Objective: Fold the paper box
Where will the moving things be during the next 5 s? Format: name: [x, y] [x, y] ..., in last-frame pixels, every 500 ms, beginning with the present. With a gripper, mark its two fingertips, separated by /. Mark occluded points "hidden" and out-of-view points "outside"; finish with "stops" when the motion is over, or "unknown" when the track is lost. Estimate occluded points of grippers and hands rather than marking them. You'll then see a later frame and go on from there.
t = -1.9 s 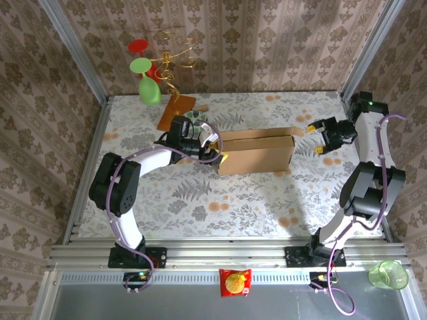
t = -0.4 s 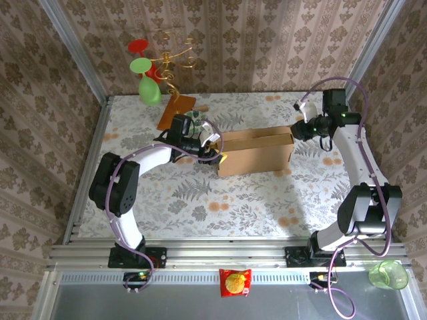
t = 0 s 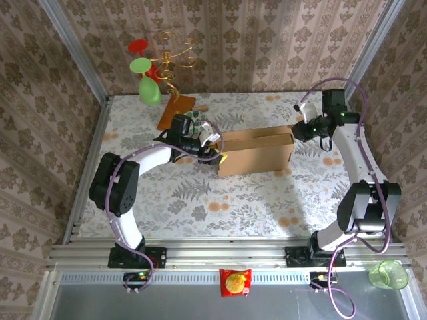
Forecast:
brown cardboard box: [256, 151] [255, 151] [255, 151] [253, 151] [250, 150] [248, 150] [248, 150] [247, 149] [248, 149] [246, 150] [245, 152]
robot's left gripper: [223, 147]/[226, 157] [223, 147]/[226, 156] [223, 147]/[226, 156] [218, 147]/[221, 156] [216, 147]/[219, 156] [216, 147]/[219, 155] [216, 147]/[219, 155] [215, 146]/[218, 154] [216, 145]/[219, 153] [216, 145]/[219, 153] [212, 140]/[218, 151]
robot's right gripper: [294, 131]/[297, 129] [294, 127]/[294, 126] [293, 128]/[296, 127] [294, 130]/[302, 129] [287, 124]/[295, 122] [284, 125]/[289, 123] [285, 128]/[285, 127] [283, 126]/[283, 126] [284, 130]/[285, 130] [285, 132]/[285, 132] [283, 137]/[283, 136]

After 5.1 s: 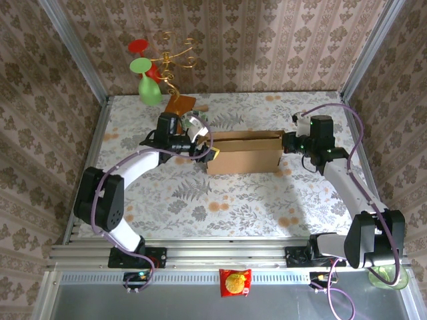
robot's left gripper: [211, 138]/[219, 151] [208, 138]/[217, 150] [213, 145]/[222, 157] [214, 144]/[221, 154] [208, 139]/[219, 150] [192, 133]/[202, 137] [196, 146]/[204, 148] [201, 149]/[204, 151] [202, 150]/[203, 150] stops

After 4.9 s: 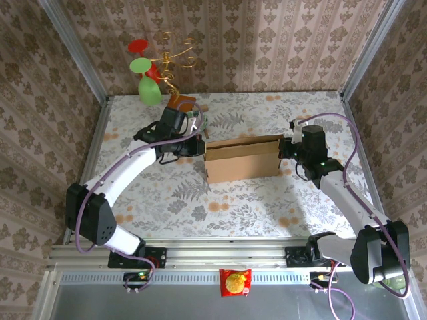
robot's left gripper: [205, 150]/[205, 150] [205, 151]/[205, 151] [205, 152]/[206, 152] [205, 154]/[206, 154] [206, 157]/[206, 157] [205, 157]/[205, 157] [205, 156]/[205, 156] [205, 156]/[205, 156] [198, 162]/[209, 162] [194, 156]/[203, 151] [205, 160]/[208, 158]
robot's right gripper: [281, 141]/[281, 141] [281, 141]/[281, 141] [281, 145]/[282, 145] [281, 146]/[282, 146] [281, 148]/[283, 148] [279, 149]/[288, 152] [282, 142]/[289, 158] [282, 146]/[283, 162] [281, 150]/[282, 158] stops

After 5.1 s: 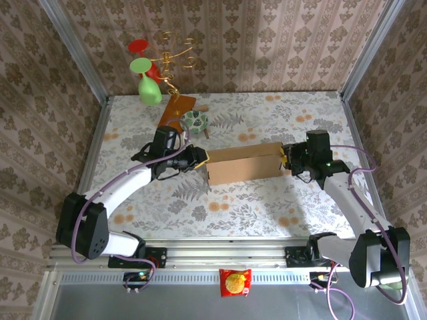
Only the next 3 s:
brown cardboard box: [245, 163] [250, 169] [252, 173] stops
robot's left gripper: [206, 160]/[208, 158] [211, 171]/[215, 171] [208, 189]/[214, 189] [153, 160]/[172, 151] [130, 165]/[153, 163] [131, 151]/[153, 151] [127, 151]/[150, 150]
robot's right gripper: [282, 151]/[283, 157] [287, 160]/[290, 166] [287, 186]/[293, 196] [318, 153]/[337, 172] [301, 161]/[325, 167] [291, 148]/[314, 151] [288, 147]/[311, 149]

